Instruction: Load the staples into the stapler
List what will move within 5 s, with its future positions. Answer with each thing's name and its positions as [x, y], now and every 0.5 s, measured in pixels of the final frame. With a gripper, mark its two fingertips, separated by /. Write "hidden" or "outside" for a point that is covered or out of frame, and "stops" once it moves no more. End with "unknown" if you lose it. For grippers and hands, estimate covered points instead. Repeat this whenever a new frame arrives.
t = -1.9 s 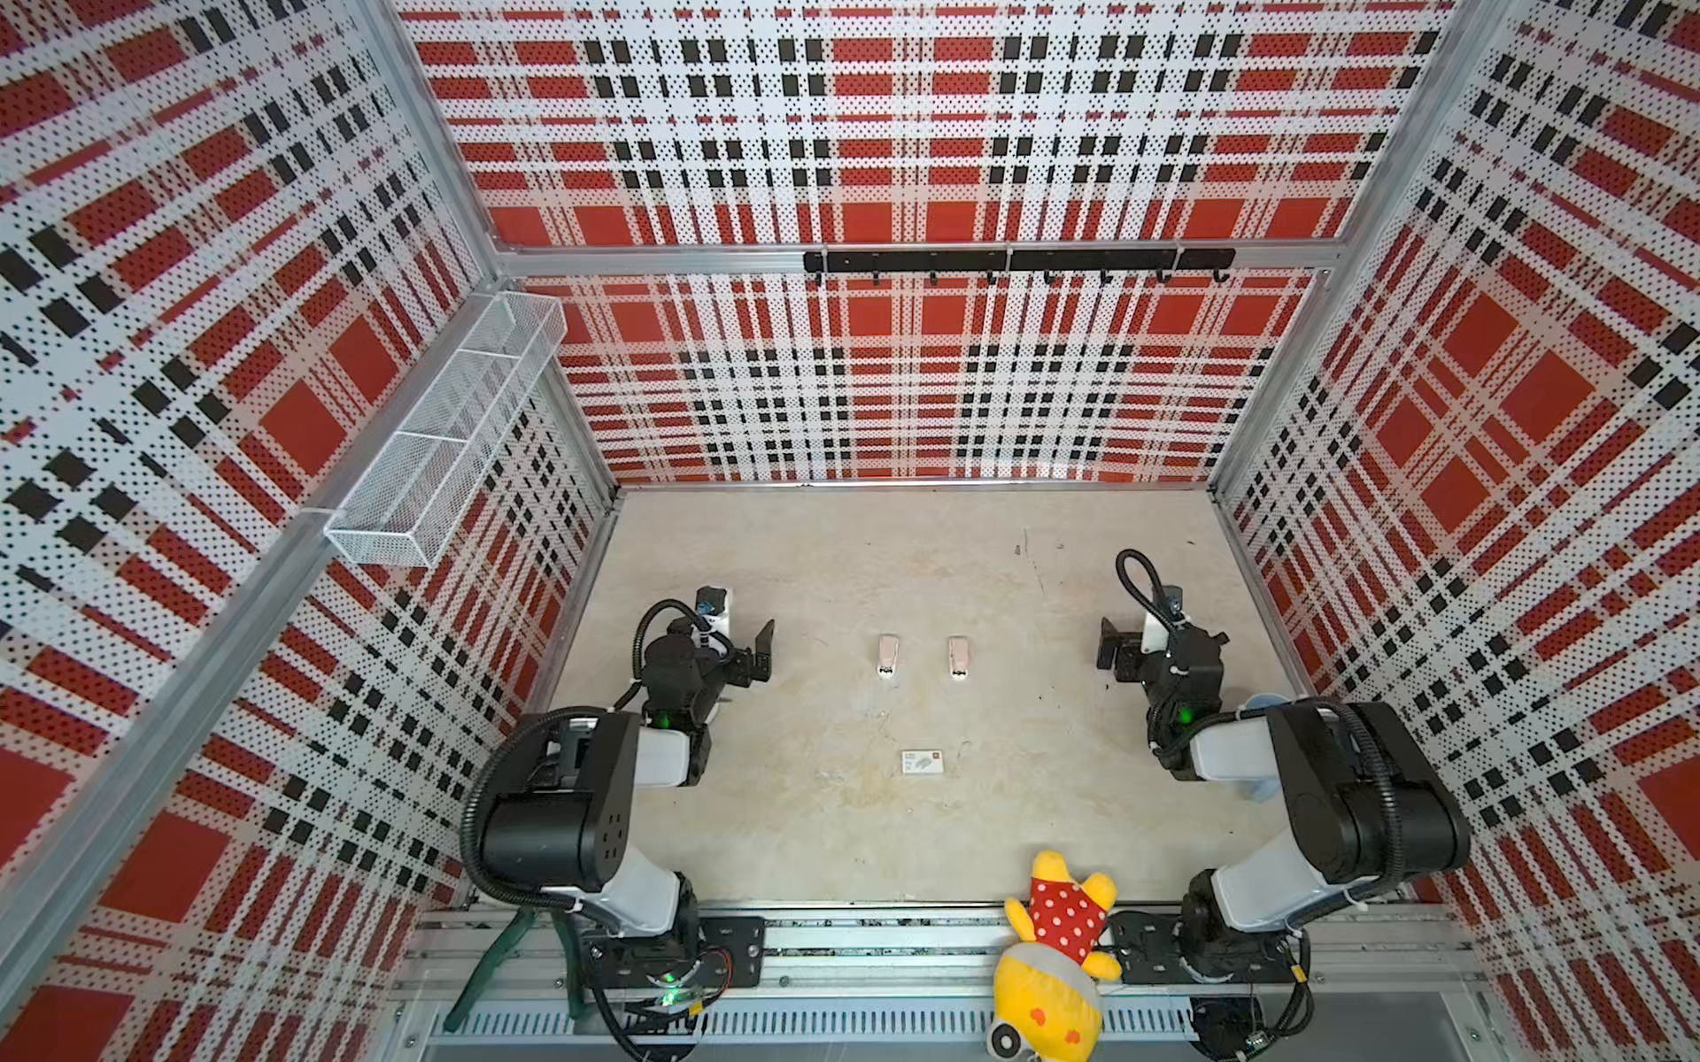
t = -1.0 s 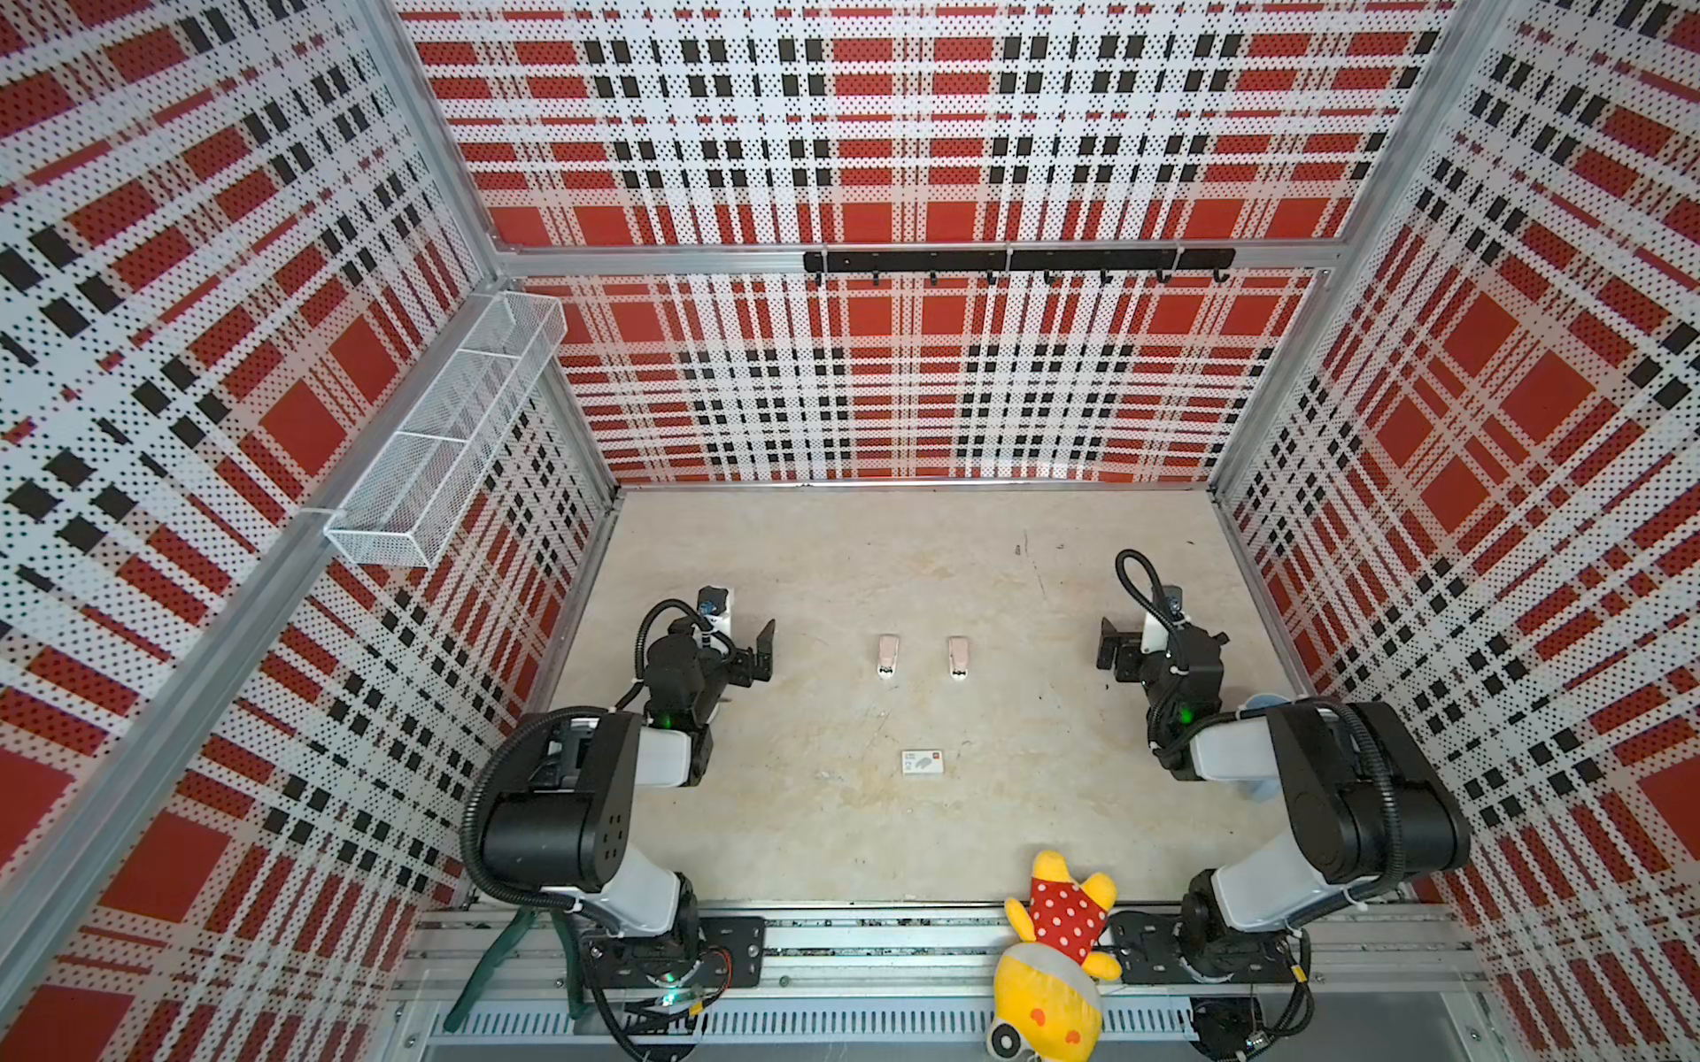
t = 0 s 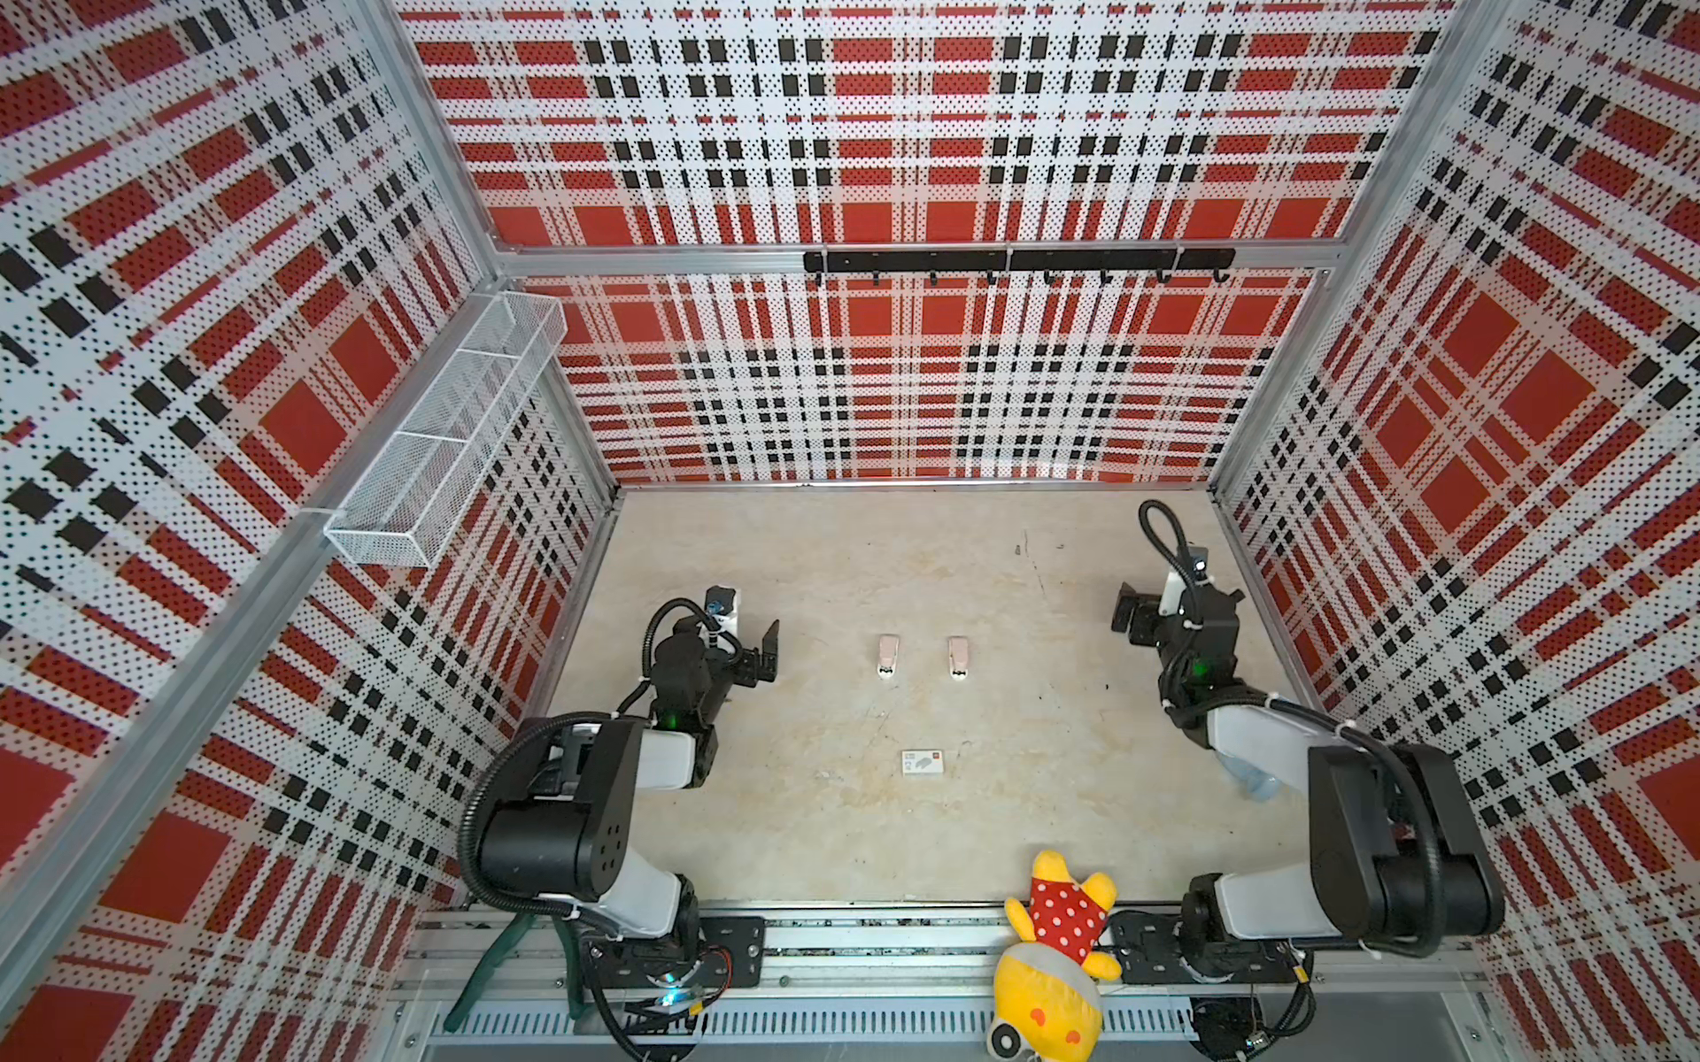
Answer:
white staple box sleeve: [922, 762] [922, 762] [922, 762] [922, 762] [922, 762] [922, 762] [922, 762] hidden hidden hidden [967, 738]
robot's left gripper: [716, 612]/[776, 624] [752, 540]/[814, 570] [859, 628]/[879, 695] [886, 717]/[896, 779] [923, 713]/[945, 767] [905, 729]/[934, 773] [898, 747]/[926, 779] [925, 769]/[947, 801] [922, 767]/[941, 794] [925, 768]/[938, 786] [938, 750]/[948, 767]
robot's right gripper: [1125, 588]/[1191, 594] [1104, 590]/[1163, 607] [1054, 661]/[1087, 682] [1017, 703]/[1036, 728] [1016, 699]/[1034, 724] [1017, 704]/[1038, 728] [1019, 705]/[1040, 728] stops

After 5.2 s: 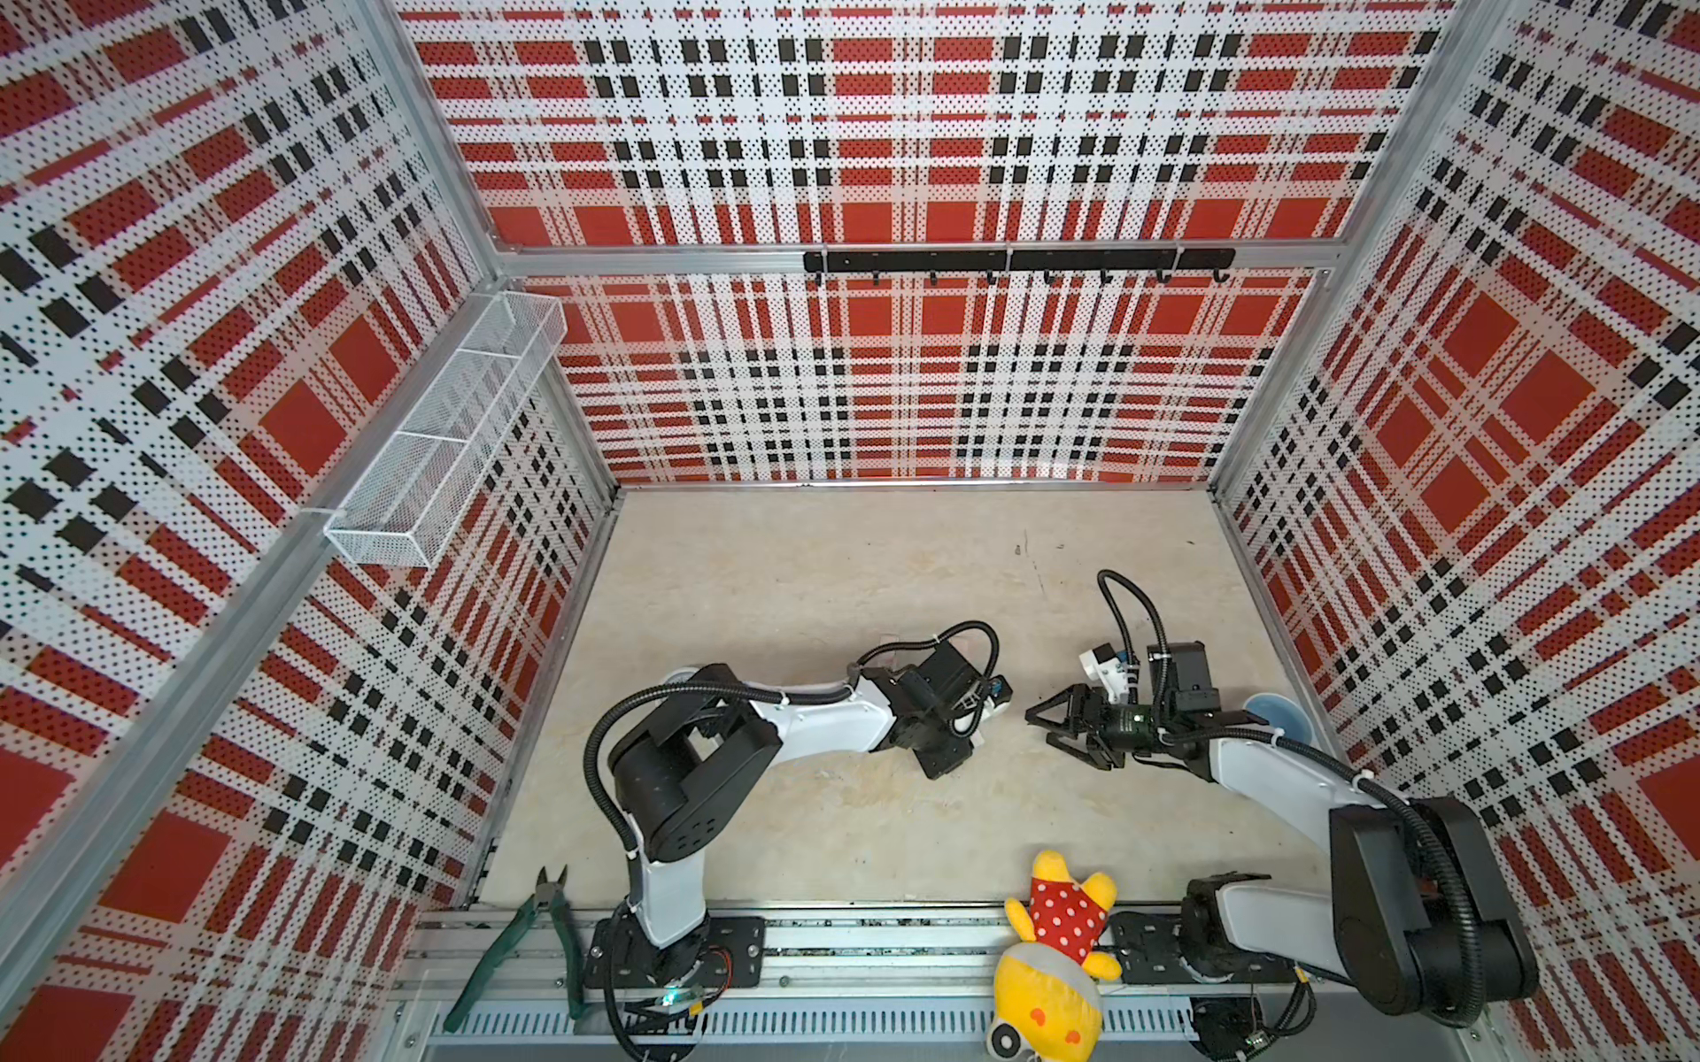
robot's right gripper: [1028, 717]/[1047, 738] [1023, 721]/[1037, 740] [1010, 713]/[1023, 731] [1000, 717]/[1012, 733] [991, 722]/[1003, 737] [987, 723]/[998, 737] [977, 722]/[987, 735] [975, 723]/[984, 736] stops

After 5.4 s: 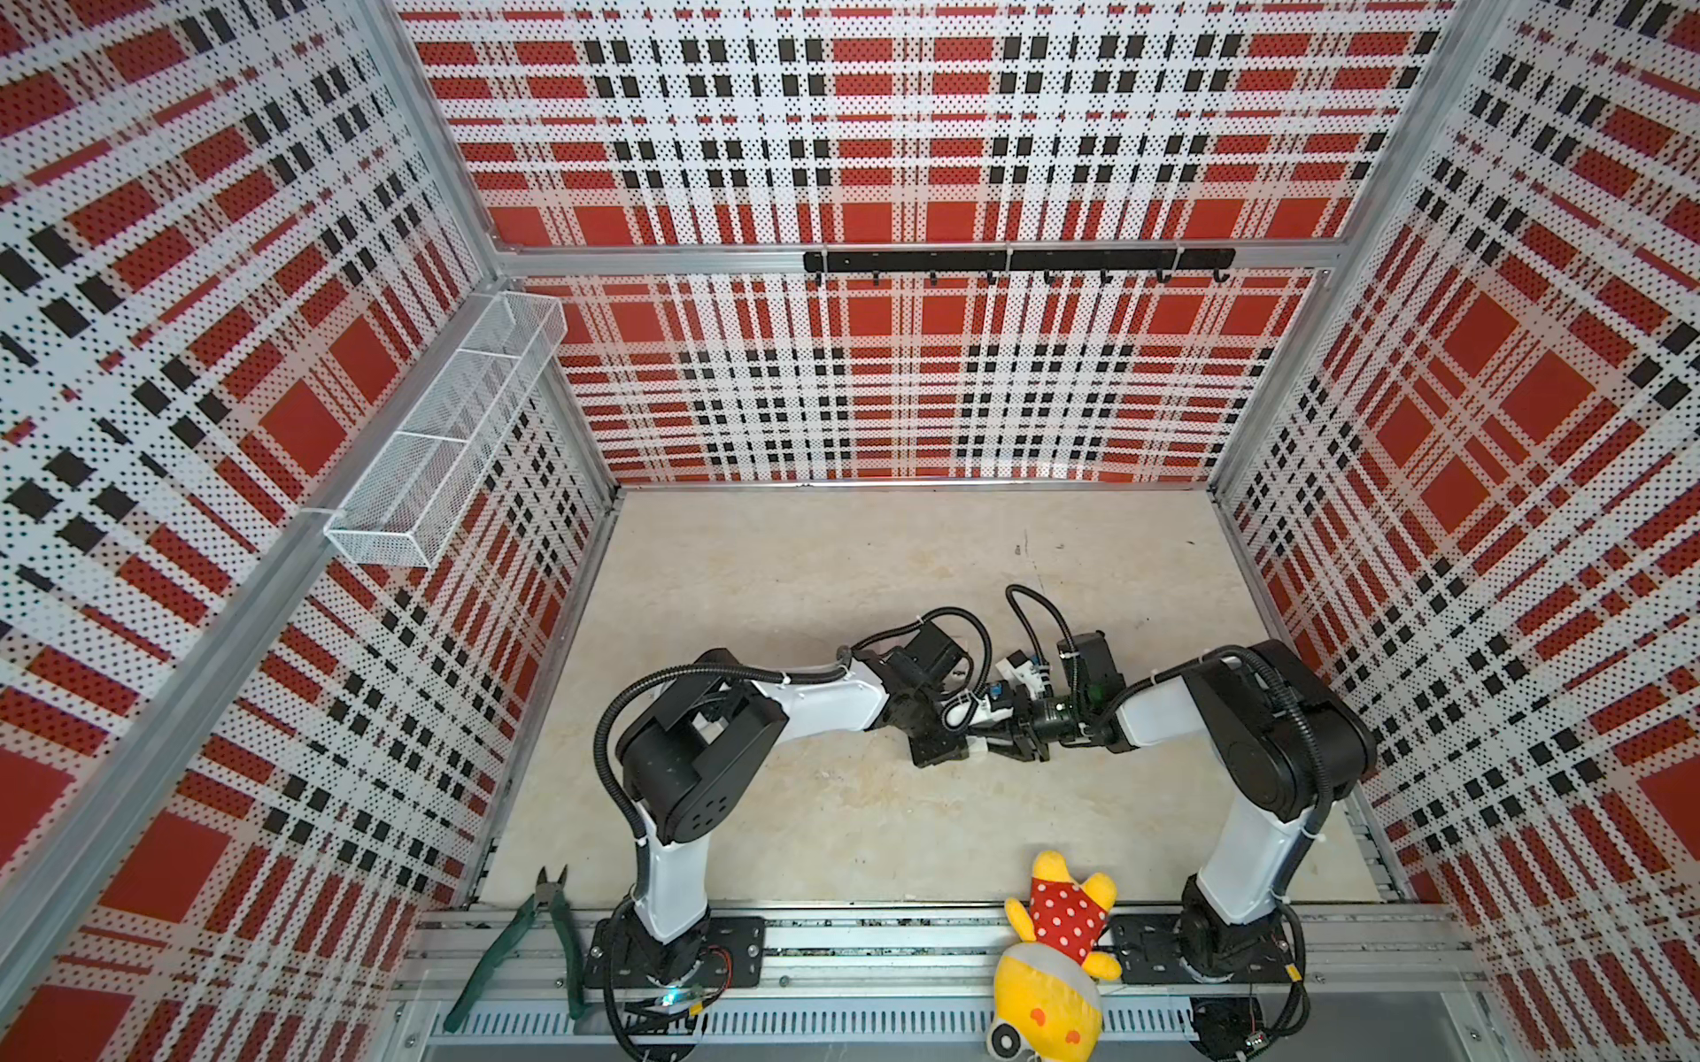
robot's left gripper: [960, 736]/[965, 758] [950, 723]/[960, 764] [927, 708]/[942, 744] [920, 721]/[945, 746] [925, 711]/[945, 753] [940, 732]/[953, 771] [944, 743]/[951, 768] stops

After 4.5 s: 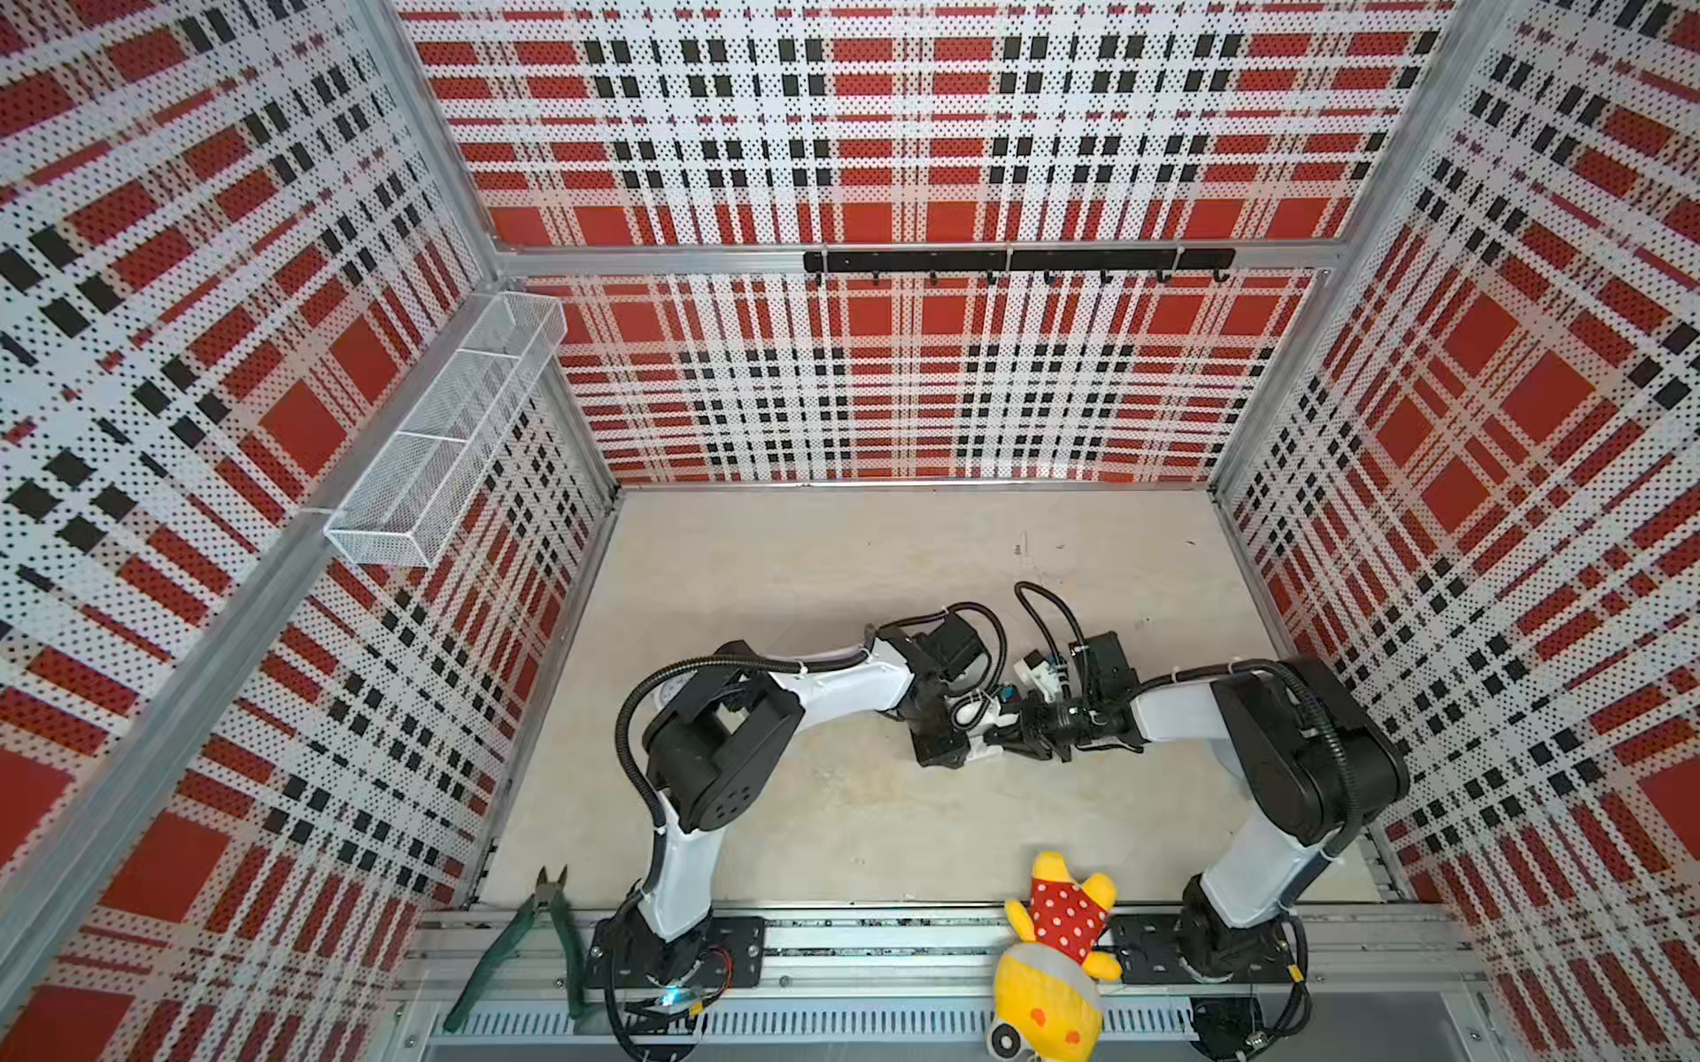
robot's left gripper: [954, 749]/[958, 767] [955, 749]/[958, 766] [955, 748]/[958, 765] [954, 747]/[957, 763] [946, 745]/[949, 761] [929, 741]/[932, 757] [920, 734]/[927, 762] [939, 676]/[951, 717] [951, 635]/[938, 675] [973, 636]/[949, 675] [972, 653]/[949, 683]
robot's right gripper: [986, 739]/[991, 743] [993, 740]/[995, 741] [997, 742]/[997, 742] [1000, 743]/[1000, 743] [1003, 742]/[1003, 742] [1009, 741]/[1009, 741] [1012, 736]/[1018, 740] [1033, 700]/[1042, 705] [1081, 669]/[1095, 677] [1092, 687]/[1106, 696] [1093, 702]/[1108, 712]

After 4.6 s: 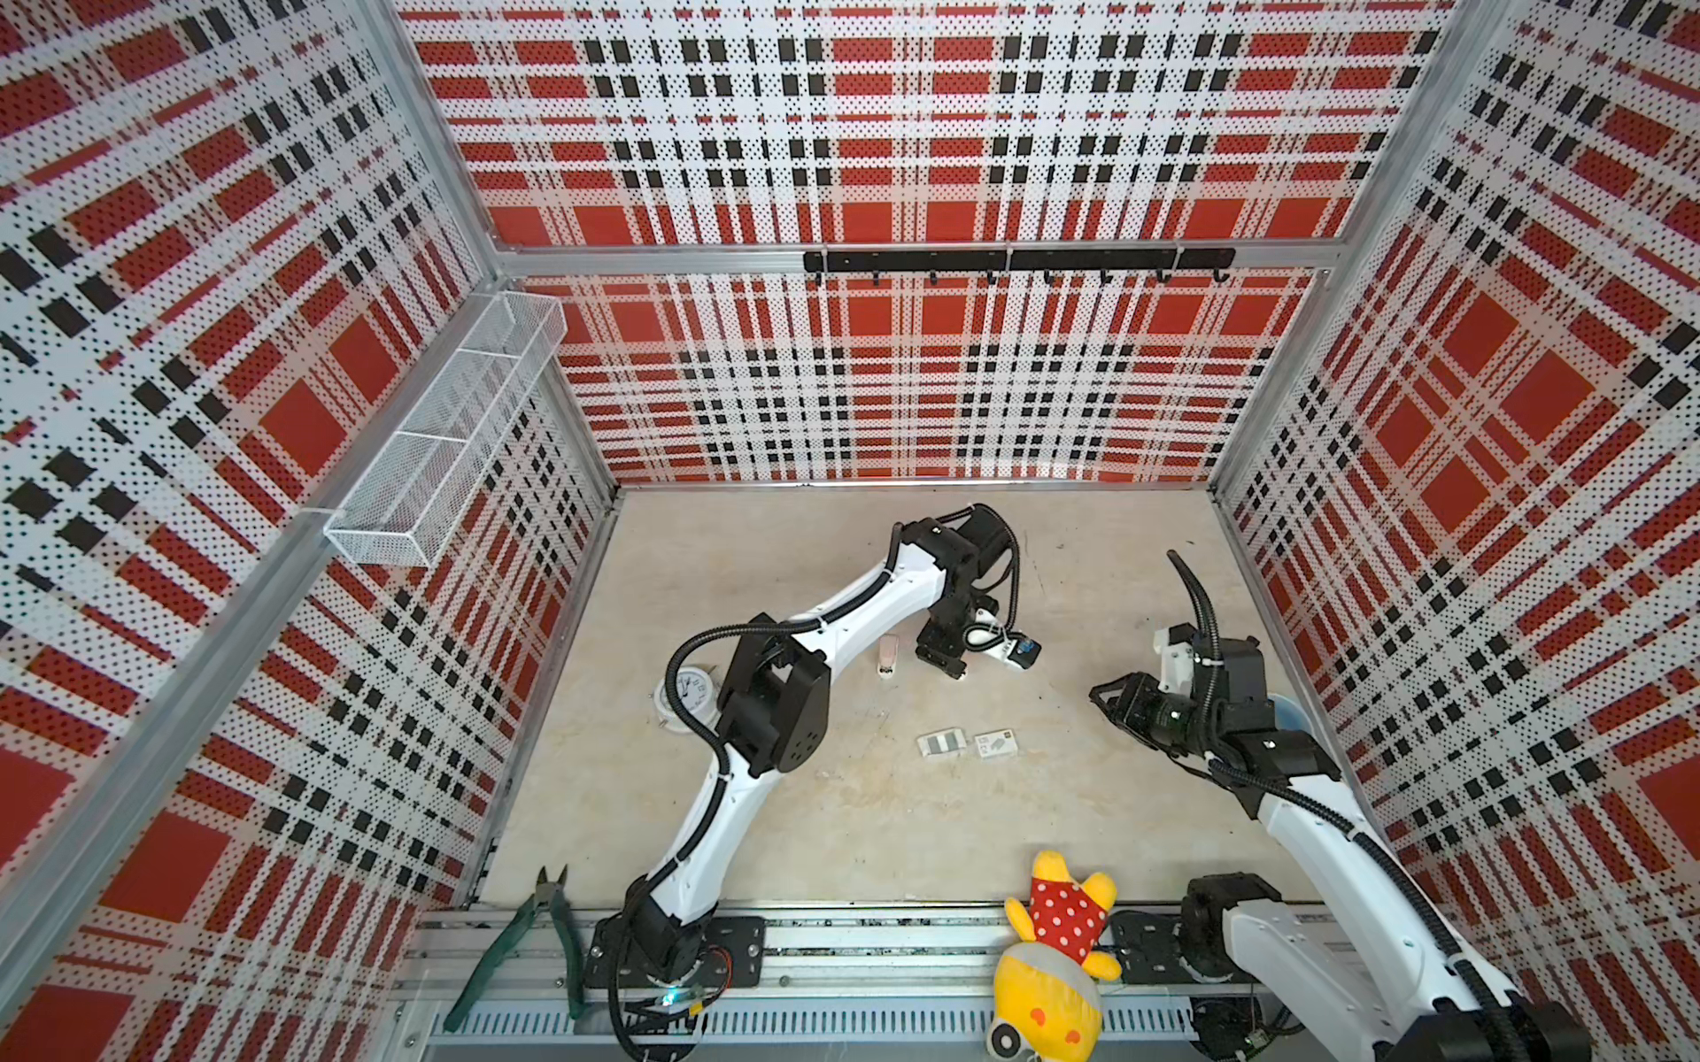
pink mini stapler: [956, 656] [956, 656] [956, 656] [959, 655] [975, 652] [990, 649] [999, 648] [1004, 648] [1006, 649] [1009, 642] [1023, 630]
robot's left gripper: [977, 637]/[953, 675] [970, 652]/[949, 681] [964, 646]/[948, 668] [957, 650]/[948, 663] [958, 650]/[951, 661] [976, 642]/[972, 655] [988, 655]/[986, 668] [995, 646]/[994, 659] [1004, 646]/[1003, 660] [1029, 629]/[1030, 642] [1023, 610]/[1025, 621]
robot's right gripper: [1092, 692]/[1106, 702] [1094, 703]/[1108, 713] [1094, 702]/[1107, 711] [1093, 700]/[1106, 710] [1080, 702]/[1093, 712] [1036, 672]/[1046, 681] [1009, 654]/[1016, 660] [1012, 653]/[1019, 659] [1013, 664]/[1018, 670] [1010, 671]/[1016, 677] [1051, 661]/[1065, 665]

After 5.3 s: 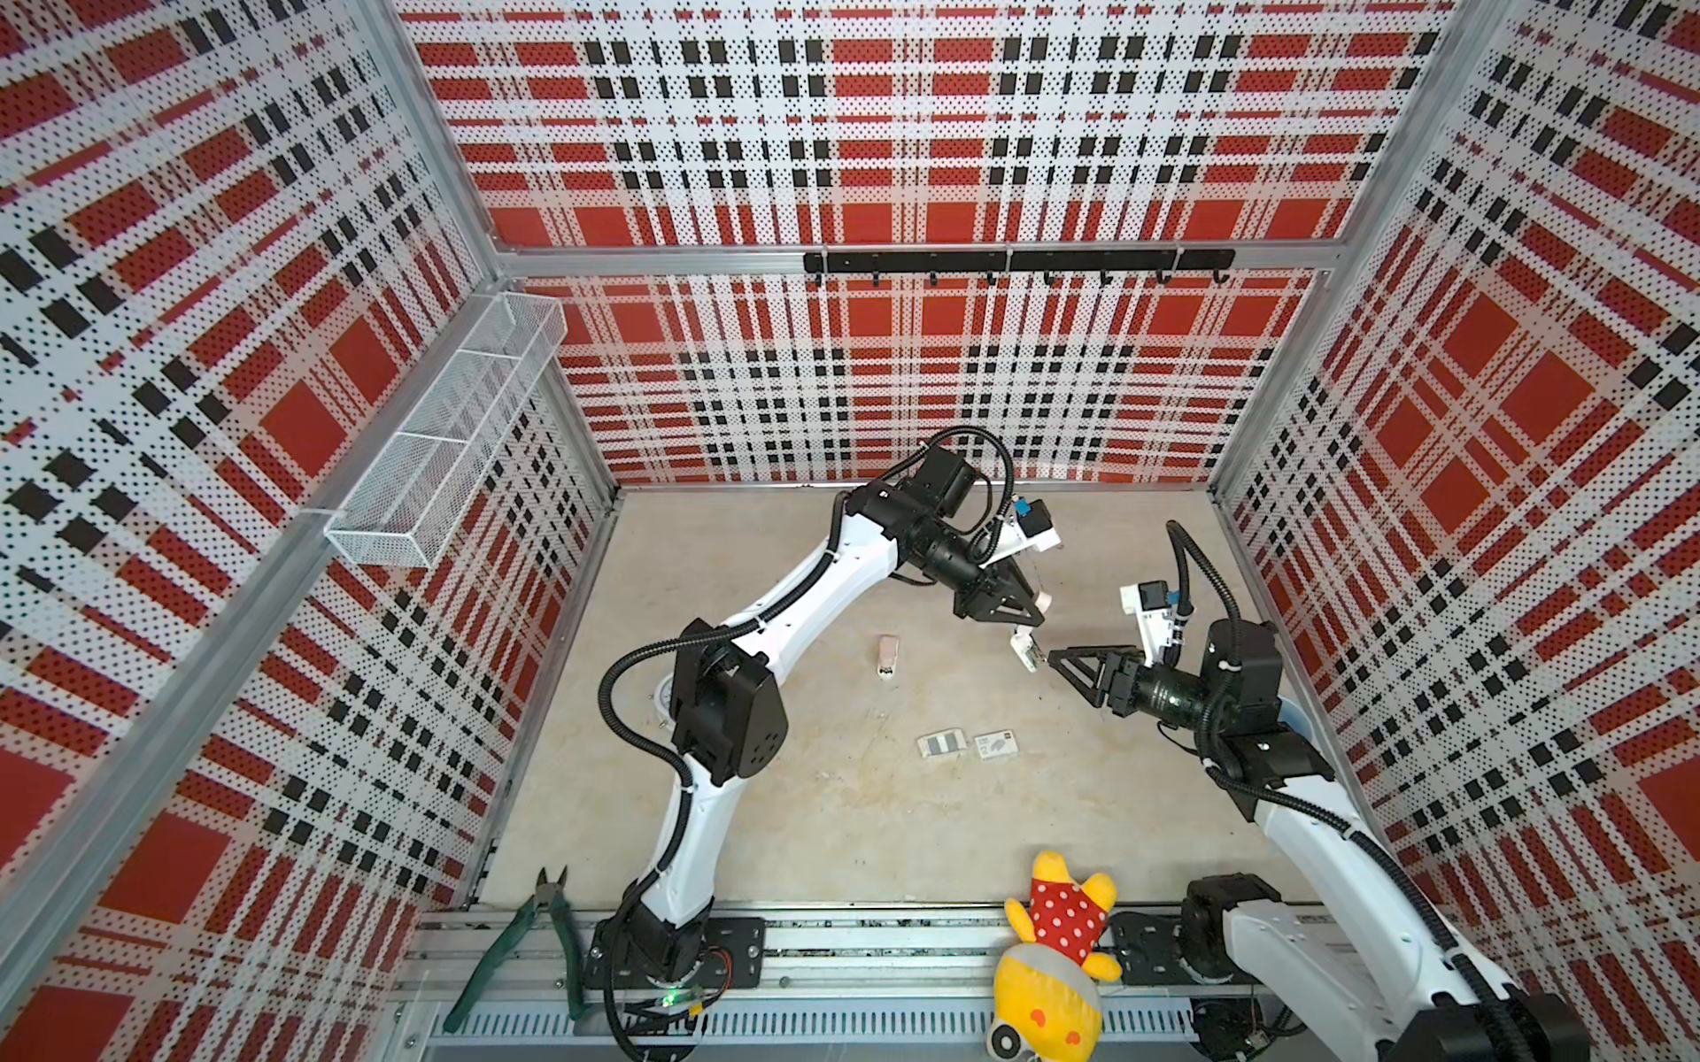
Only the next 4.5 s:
pink mini stapler: [1031, 632] [1044, 637] [1044, 633] [1044, 630] [1040, 628] [1021, 638] [1002, 647] stops
robot's left gripper: [1040, 610]/[1041, 620] [1054, 620]/[1054, 628] [1059, 623]/[1059, 631] [1053, 616]/[1055, 639] [941, 549]/[953, 578] [868, 570]/[880, 603] [879, 596]/[882, 633] [866, 610]/[862, 649] stops
robot's right gripper: [1050, 657]/[1065, 654] [1029, 658]/[1043, 651] [1024, 656]/[1030, 651] [1023, 651]/[1029, 647] [1026, 637]/[1038, 637] [991, 660]/[1006, 660] [983, 663]/[997, 662] [977, 661]/[998, 659] [975, 652]/[1004, 648] [1004, 658]/[1031, 655]

